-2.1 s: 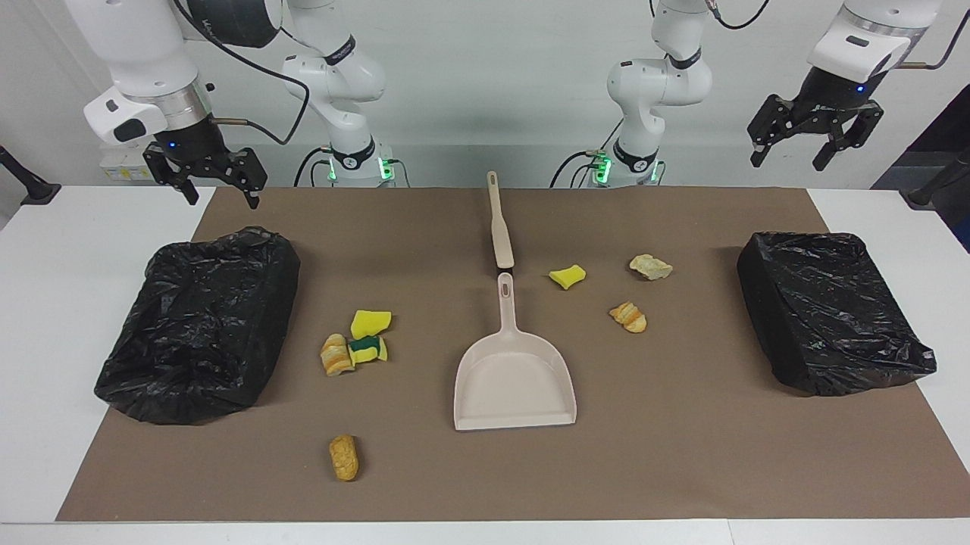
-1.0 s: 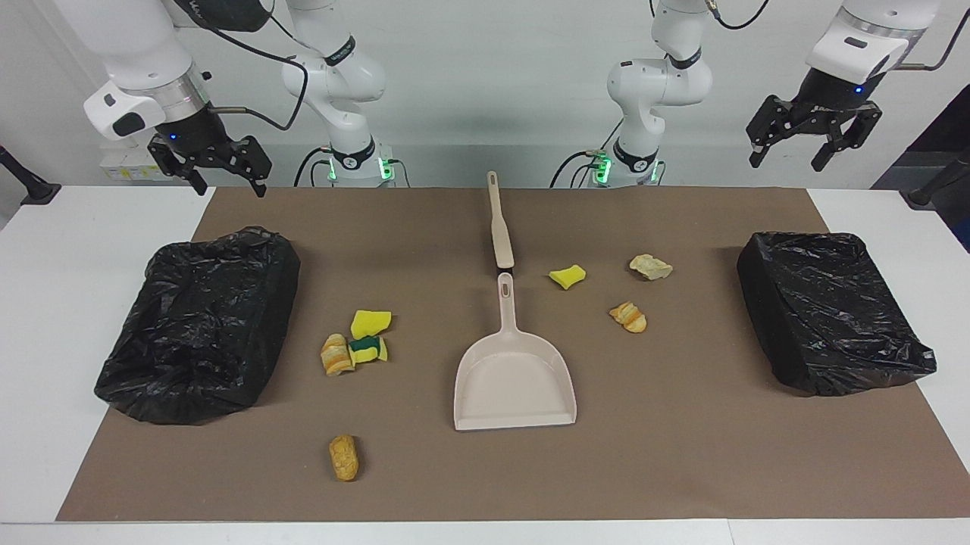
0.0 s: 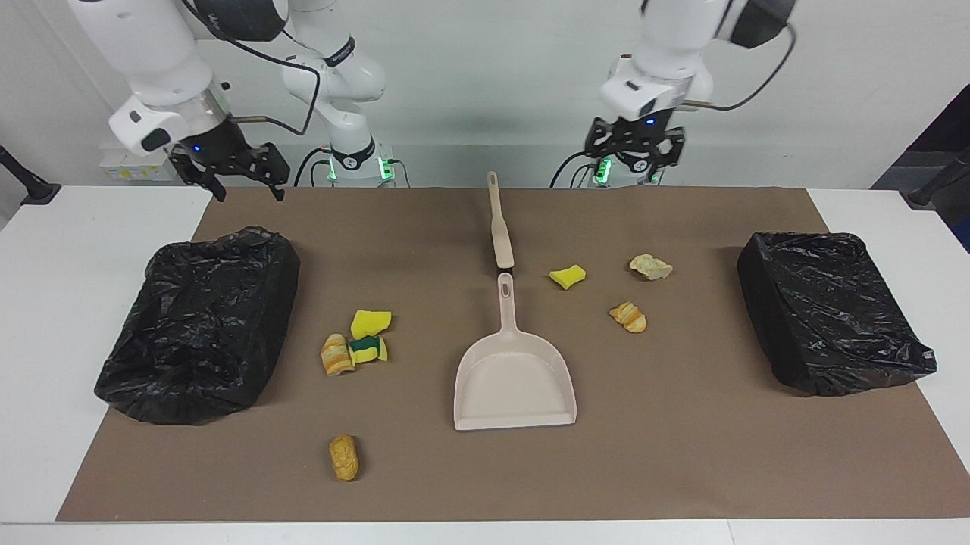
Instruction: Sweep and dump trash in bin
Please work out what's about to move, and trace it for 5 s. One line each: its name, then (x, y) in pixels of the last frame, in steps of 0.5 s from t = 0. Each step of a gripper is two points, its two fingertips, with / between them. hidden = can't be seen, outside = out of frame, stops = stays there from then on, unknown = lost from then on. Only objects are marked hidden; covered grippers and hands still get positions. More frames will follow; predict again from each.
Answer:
beige dustpan: (514, 372) (514, 372) (514, 372) (514, 372) (514, 372) (514, 372) (514, 372) (513, 374) (511, 376) (499, 360) (498, 328)
beige hand brush: (500, 227) (500, 227) (500, 227) (500, 227) hidden hidden hidden hidden (604, 220) (656, 230) (666, 240)
robot's left gripper: (595, 174)/(645, 179) (507, 188)/(549, 191) (481, 199)/(517, 202) (482, 196)/(511, 199) (484, 195)/(506, 197) (485, 190)/(498, 191) (493, 187)/(503, 188) (527, 169)/(537, 169) (573, 175)/(583, 171) (613, 192)/(622, 186) (623, 201)/(631, 195)
robot's right gripper: (227, 199)/(281, 198) (291, 251)/(344, 243) (399, 288)/(447, 277) (450, 306)/(494, 294) (473, 319)/(515, 307) (482, 322)/(520, 312) (489, 320)/(519, 313) (494, 319)/(511, 316) (487, 320)/(501, 318) (448, 313)/(461, 306) (442, 306)/(448, 294)

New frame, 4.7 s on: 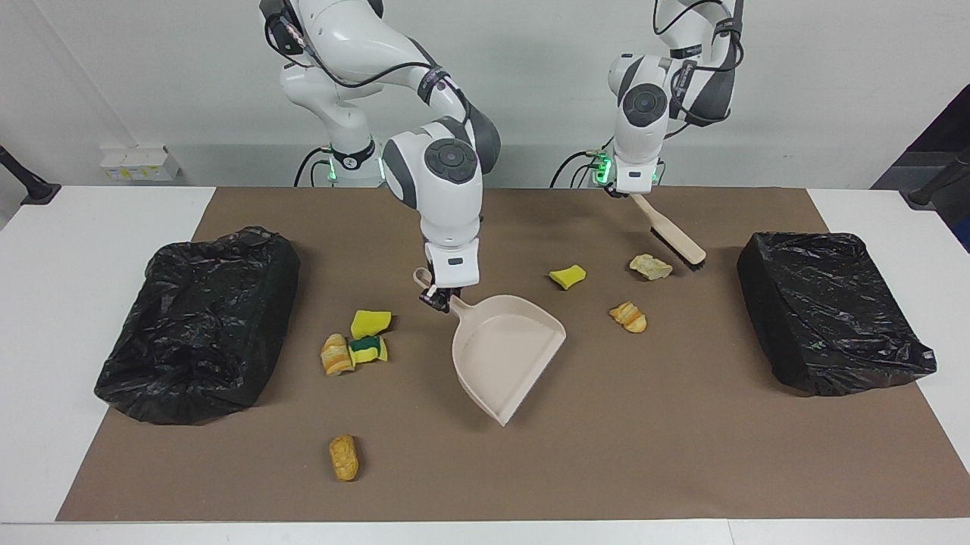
beige dustpan: (500, 347) (496, 311) (499, 294) stops
beige hand brush: (671, 233) (662, 246) (644, 259) (605, 265) (559, 262) (542, 264) (590, 284) (634, 303) (634, 308) (572, 289) (545, 282)
yellow-green sponge piece: (567, 277) (567, 277) (567, 277) (550, 277) (521, 278) (502, 282) stops
croissant piece: (650, 266) (649, 266) (633, 275) (593, 280) (543, 277) (520, 277) stops
croissant piece: (627, 316) (627, 316) (627, 316) (623, 321) (620, 324) (620, 324) (620, 324) (620, 324) (602, 323) (558, 316) (526, 313)
robot's left gripper: (623, 195)/(632, 188) (623, 206)/(632, 200) (611, 219)/(620, 214) (578, 224)/(588, 221) (533, 213)/(543, 212) (523, 213)/(533, 213) (559, 223)/(570, 222) (629, 253)/(641, 252) (634, 255)/(646, 256) (559, 237)/(570, 239) (532, 230)/(543, 231)
robot's right gripper: (444, 310)/(454, 300) (440, 301)/(443, 288) (445, 288)/(445, 276) (453, 291)/(454, 280) stops

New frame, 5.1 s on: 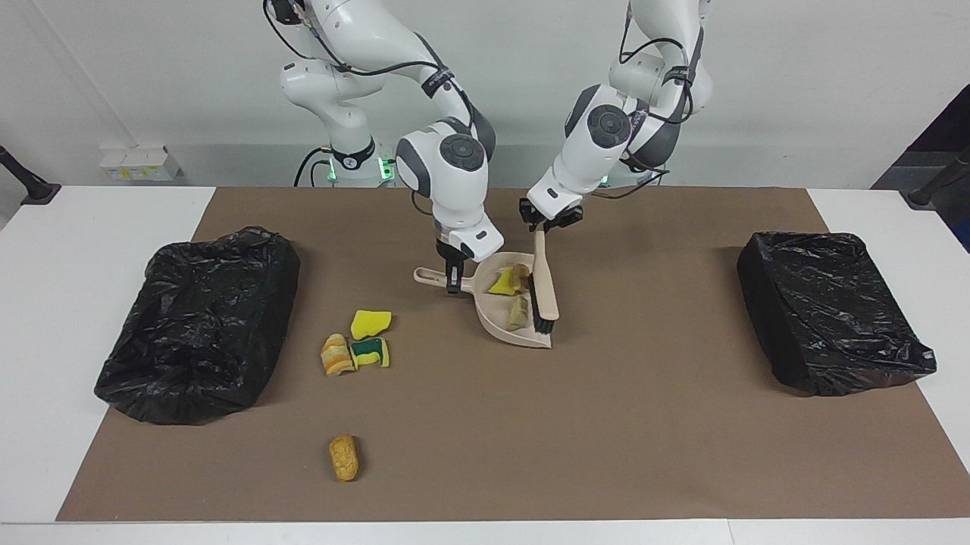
beige dustpan: (505, 295) (487, 298) (454, 288) (397, 277) (373, 272) (405, 278) (442, 288) (465, 295) (476, 297) (479, 298) (472, 302)
beige hand brush: (543, 282) (547, 277) (546, 259) (550, 260) (569, 272) (572, 276) (572, 279) (568, 279) (533, 265) (496, 256) (502, 239)
yellow-green sponge piece: (502, 282) (485, 283) (454, 271) (398, 259) (374, 256) (405, 263) (441, 276) (465, 282) (476, 284) (479, 286) (470, 287)
croissant piece: (520, 277) (507, 280) (533, 295) (525, 300) (526, 300) (526, 300) (526, 300) (526, 300) (527, 300) (499, 294) (496, 297)
croissant piece: (518, 313) (507, 316) (475, 308) (419, 297) (396, 292) (428, 300) (465, 310) (483, 316) (495, 318) (493, 321) (485, 325)
robot's left gripper: (531, 229)/(542, 231) (532, 226)/(543, 226) (527, 211)/(538, 211) (525, 212)/(535, 210) (545, 226)/(556, 225) (548, 231)/(558, 229) (548, 231)/(558, 230) (545, 233)/(556, 232) (518, 221)/(528, 222) (484, 210)/(494, 211) (487, 187)/(498, 187)
robot's right gripper: (453, 293)/(453, 282) (436, 292)/(438, 281) (394, 287)/(396, 274) (328, 282)/(330, 268) (275, 276)/(276, 262) (340, 282)/(340, 269) (388, 294)/(388, 282) (414, 296)/(415, 285) (425, 296)/(426, 285) (427, 297)/(428, 286) (417, 302)/(419, 290)

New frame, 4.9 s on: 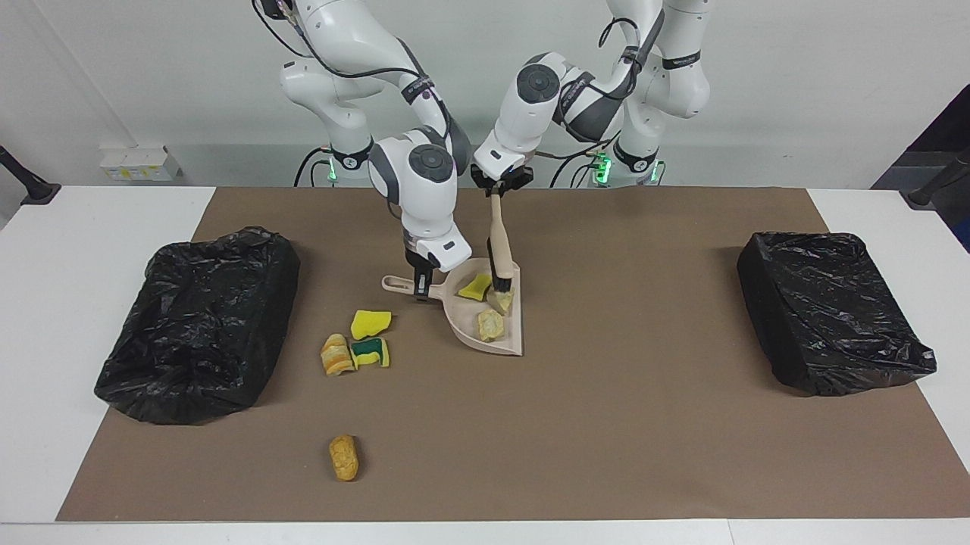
beige dustpan: (476, 303) (455, 299) (403, 283) (329, 272) (229, 269) (147, 264) (102, 252) (85, 238) (128, 249) (221, 265) (316, 277)
beige hand brush: (500, 244) (507, 219) (505, 212) (500, 212) stops
yellow-green sponge piece: (474, 288) (454, 282) (400, 267) (328, 257) (233, 251) (160, 248) (140, 247) (174, 269) hidden (176, 280) (176, 280)
croissant piece: (500, 298) (481, 291) (430, 274) (356, 266) (260, 264) (188, 265) (185, 274) (221, 282) (221, 282) hidden (221, 282)
croissant piece: (490, 325) (469, 323) (415, 309) (342, 301) (236, 297) (161, 296) (157, 297) (188, 297) stops
robot's left gripper: (486, 194)/(497, 195) (488, 172)/(498, 170) (486, 170)/(496, 169) (484, 169)/(493, 168) (485, 169)/(495, 168) (476, 174)/(506, 174) (515, 200)/(558, 204) (632, 194)/(686, 198) (749, 161)/(810, 165) (777, 169)/(838, 175) (775, 170)/(835, 179)
robot's right gripper: (422, 300)/(423, 289) (396, 300)/(398, 287) (336, 292)/(337, 278) (258, 286)/(259, 272) (158, 269)/(164, 255) (40, 249)/(49, 235) (26, 231)/(34, 216) outside (34, 216)/(41, 201) (139, 246)/(147, 232) (258, 241)/(268, 230)

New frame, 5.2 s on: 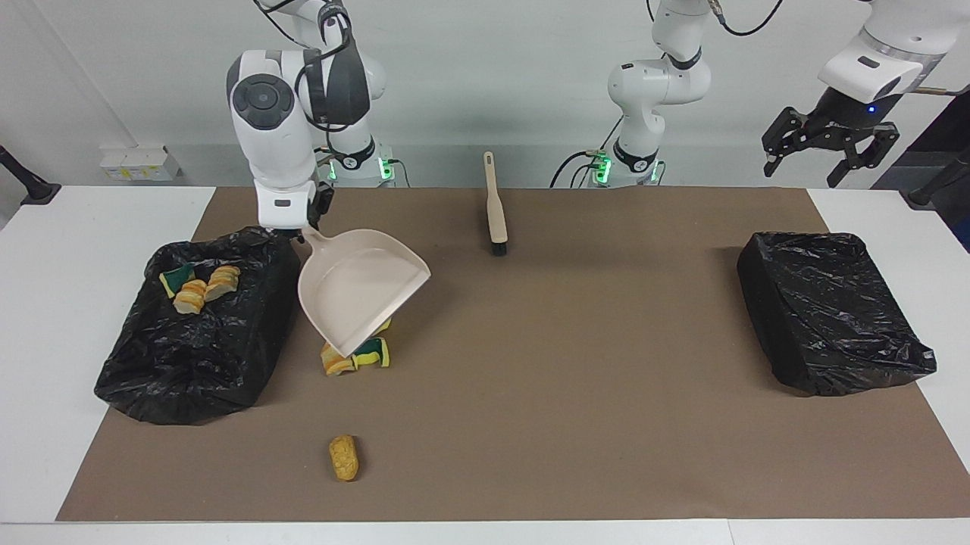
beige dustpan: (355, 282) (402, 295) (448, 308) (493, 335) (511, 349) (511, 351) (511, 351) (511, 351) (511, 351) (507, 351) (500, 351)
robot's left gripper: (770, 173)/(830, 182) (768, 172)/(826, 181) (767, 173)/(825, 182) (767, 172)/(824, 181) (766, 172)/(824, 181) (759, 178)/(819, 188) (682, 209)/(740, 221) (553, 249)/(602, 261) (487, 280)/(529, 288) (479, 286)/(517, 292) (502, 296)/(516, 298)
robot's right gripper: (299, 240)/(312, 230) (371, 234)/(385, 230) (430, 247)/(445, 246) (481, 279)/(496, 277) (490, 299)/(513, 297) (470, 284)/(512, 282) (479, 229)/(519, 229) (486, 192)/(522, 191) (480, 175)/(509, 175) (479, 180)/(504, 180) (481, 181)/(501, 182)

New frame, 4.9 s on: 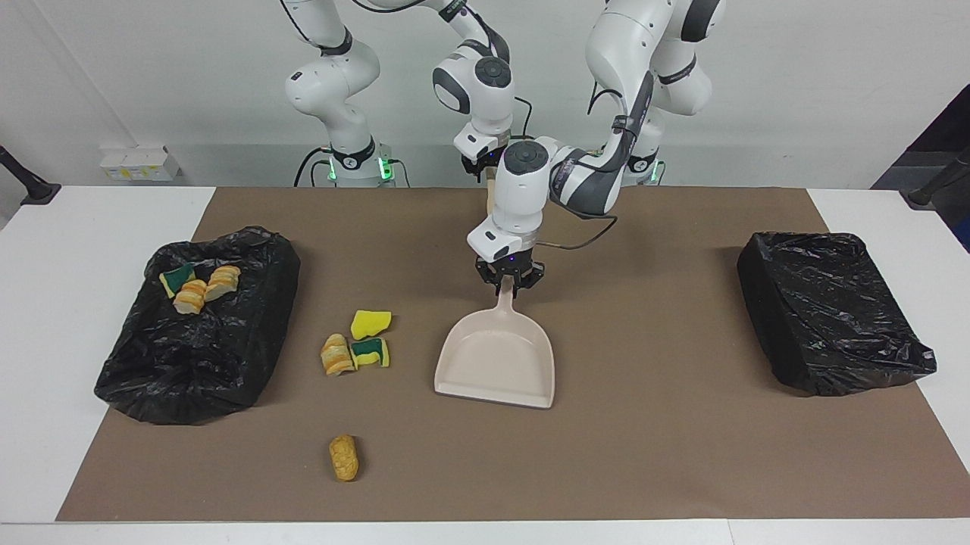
beige dustpan: (497, 351) (511, 353) (516, 344) (517, 327) (505, 315) stops
beige hand brush: (496, 209) (491, 212) (453, 231) (395, 288) (319, 321) (323, 324) (403, 320) (466, 310) (431, 324) (346, 360) (313, 419)
yellow sponge piece: (370, 322) (370, 322) (370, 322) (370, 322) (370, 322) (371, 322) (424, 308) (481, 295) (490, 299) (486, 307) (487, 311)
green-topped yellow sponge piece: (370, 353) (370, 353) (370, 353) (370, 353) (370, 353) (373, 351) (452, 334) (507, 305) (522, 297) stops
croissant piece: (336, 354) (336, 354) (336, 354) (336, 354) (337, 354) (343, 354) (429, 348) (492, 330) (509, 325) stops
robot's left gripper: (498, 294)/(512, 296) (525, 295)/(539, 300) (552, 294)/(562, 302) (569, 295)/(576, 306) (556, 286)/(562, 298) (556, 275)/(564, 294) stops
robot's right gripper: (480, 181)/(502, 181) (488, 184)/(497, 184) (460, 189)/(470, 190) (395, 243)/(406, 244) (320, 276)/(332, 277) (324, 281)/(335, 281) (395, 282)/(405, 280) (464, 271)/(474, 268) (434, 273)/(445, 270) (334, 309)/(347, 308) (297, 367)/(311, 365)

